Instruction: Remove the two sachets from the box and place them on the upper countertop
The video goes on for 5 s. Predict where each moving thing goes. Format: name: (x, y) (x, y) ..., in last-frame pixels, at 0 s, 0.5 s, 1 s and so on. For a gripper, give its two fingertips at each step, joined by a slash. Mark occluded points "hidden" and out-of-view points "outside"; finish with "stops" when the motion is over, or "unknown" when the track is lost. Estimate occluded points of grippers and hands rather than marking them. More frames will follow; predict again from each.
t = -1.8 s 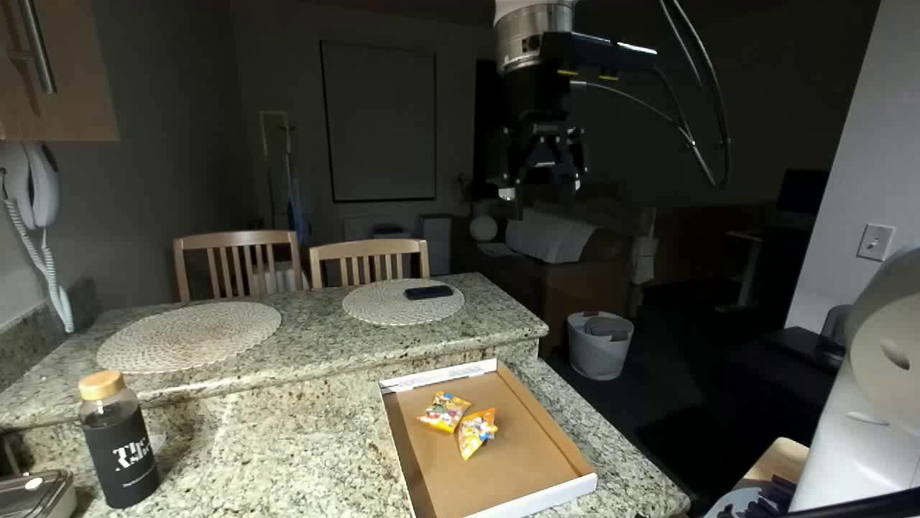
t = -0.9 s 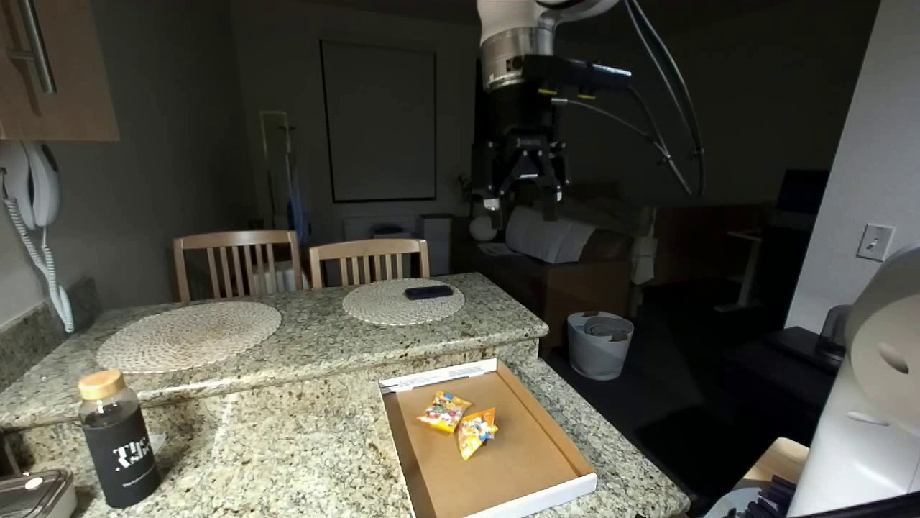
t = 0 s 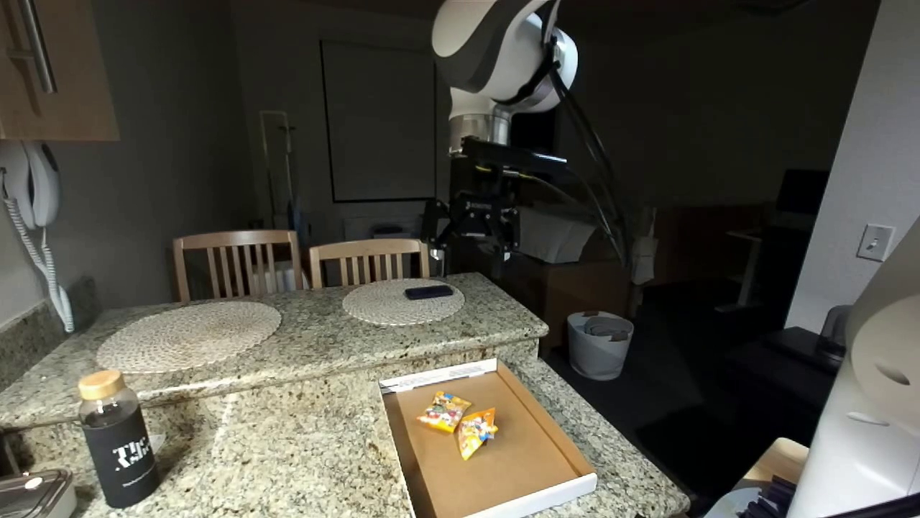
gripper: (496, 277)/(444, 278) (496, 307)/(446, 305) (508, 349)/(461, 333) (502, 356)/(456, 338) (515, 384)/(472, 376) (516, 390)/(473, 383) (502, 404)/(463, 395) (517, 428)/(477, 420) (513, 429)/(471, 423) (502, 432)/(461, 425) (493, 444)/(464, 439)

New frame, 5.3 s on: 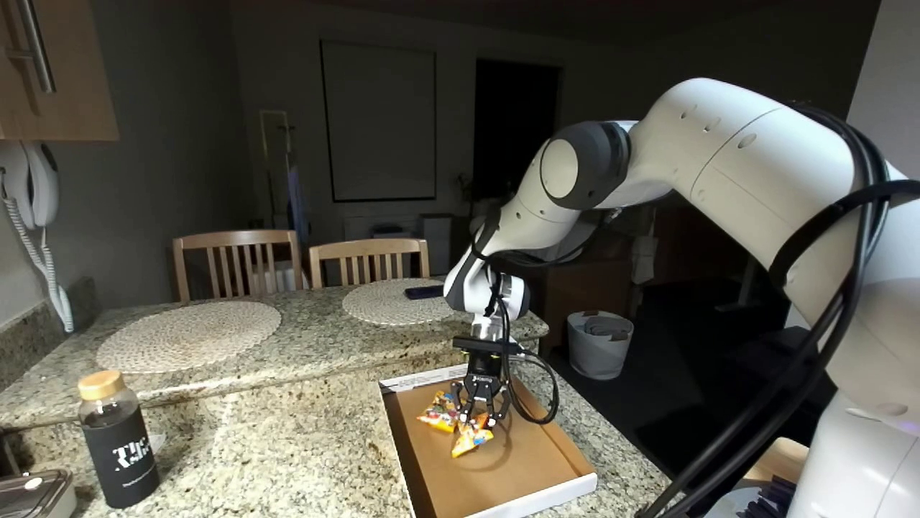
yellow-orange snack sachet: (473, 435) (475, 393) (460, 327) (436, 306) (433, 344) (454, 388) (456, 391) stops
gripper: (485, 439)/(468, 436) (481, 402)/(477, 401) (452, 319)/(447, 317) (434, 288)/(432, 286) (445, 292)/(430, 279) (469, 326)/(436, 307) (496, 360)/(454, 349) (473, 409)/(432, 403) (467, 393)/(431, 387) (468, 400)/(442, 396) (461, 401)/(453, 400)

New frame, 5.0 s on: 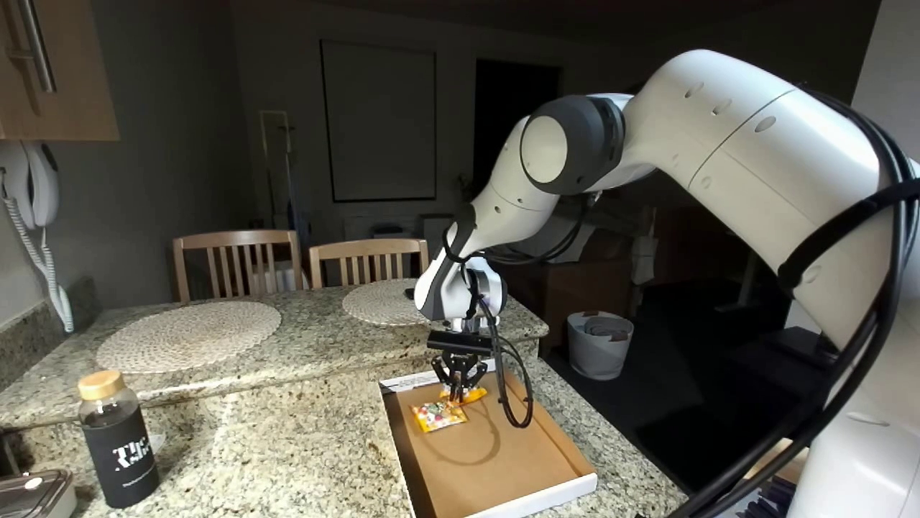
yellow-orange snack sachet: (461, 396) (460, 393) (458, 391) (454, 390) (455, 389) (456, 388) (460, 387) (462, 366) (461, 332) (460, 297) (461, 294)
gripper: (461, 401)/(453, 400) (459, 400)/(458, 400) (463, 400)/(453, 398) (472, 396)/(445, 392) (460, 397)/(446, 395) (454, 394)/(453, 394) (458, 405)/(458, 405) (465, 368)/(464, 368) (453, 330)/(452, 330) (455, 303)/(455, 302) (459, 296)/(457, 295)

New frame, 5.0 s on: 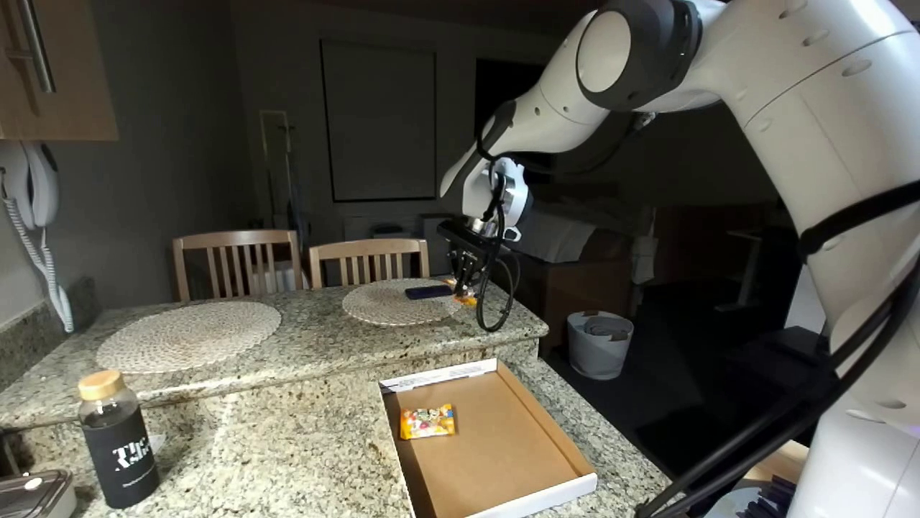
yellow-orange snack sachet: (461, 294) (461, 311) (461, 312) (461, 312) hidden hidden hidden hidden hidden hidden hidden
gripper: (459, 296)/(457, 295) (464, 298)/(449, 288) (470, 326)/(438, 313) (484, 375)/(442, 369) (477, 413)/(436, 407) (459, 414)/(423, 404) (455, 419)/(420, 408) (458, 420)/(426, 410) (446, 416)/(432, 411) (440, 412)/(439, 412) (447, 414)/(433, 410)

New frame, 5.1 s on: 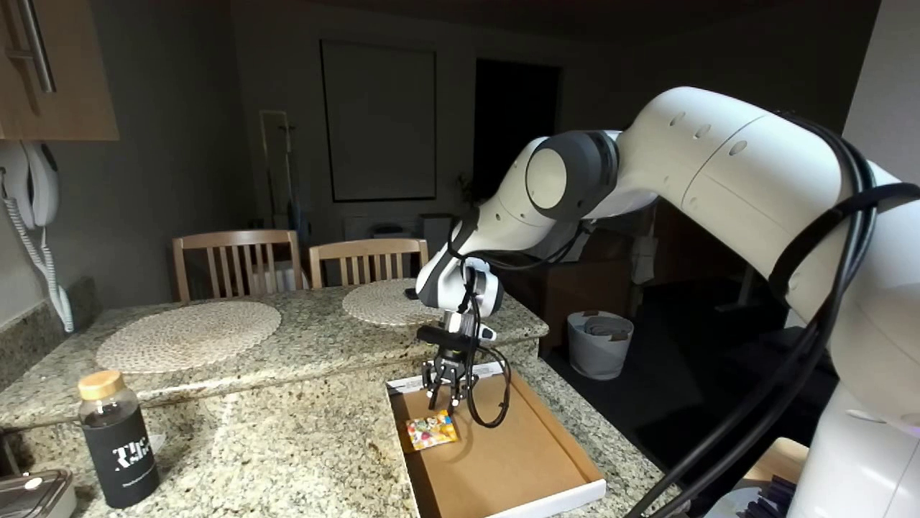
yellow-orange snack sachet: (431, 430) (434, 432) (434, 432) (434, 432) (431, 431) (426, 427) (424, 415) (418, 363) (420, 307) (434, 304) (438, 317)
gripper: (449, 415)/(433, 410) (466, 421)/(432, 411) (471, 432)/(432, 423) (461, 429)/(423, 419) (451, 432)/(423, 425) (441, 427)/(431, 425) (437, 424)/(434, 423) (429, 368)/(427, 367) (432, 305)/(430, 303) (446, 289)/(442, 285) (452, 290)/(436, 275)

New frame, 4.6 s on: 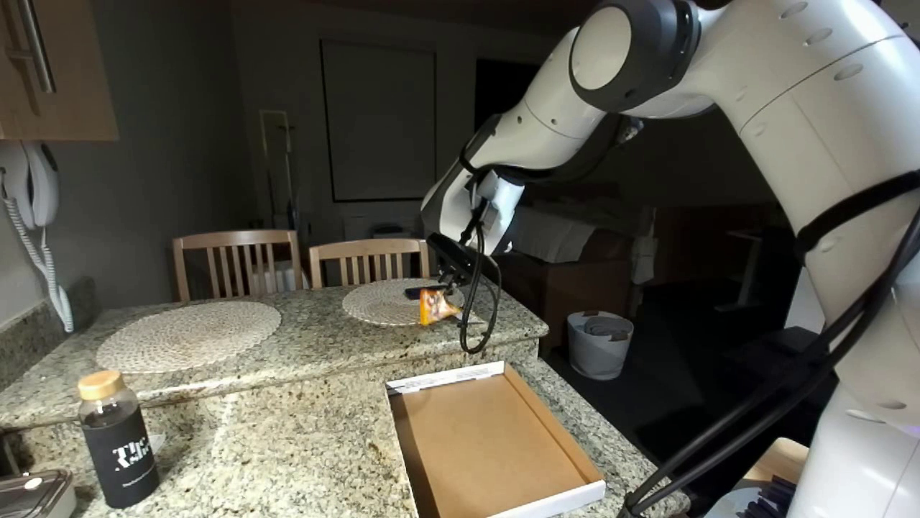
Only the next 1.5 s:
gripper: (447, 288)/(441, 282) (453, 291)/(435, 274) (465, 328)/(435, 309) (531, 346)/(490, 342)

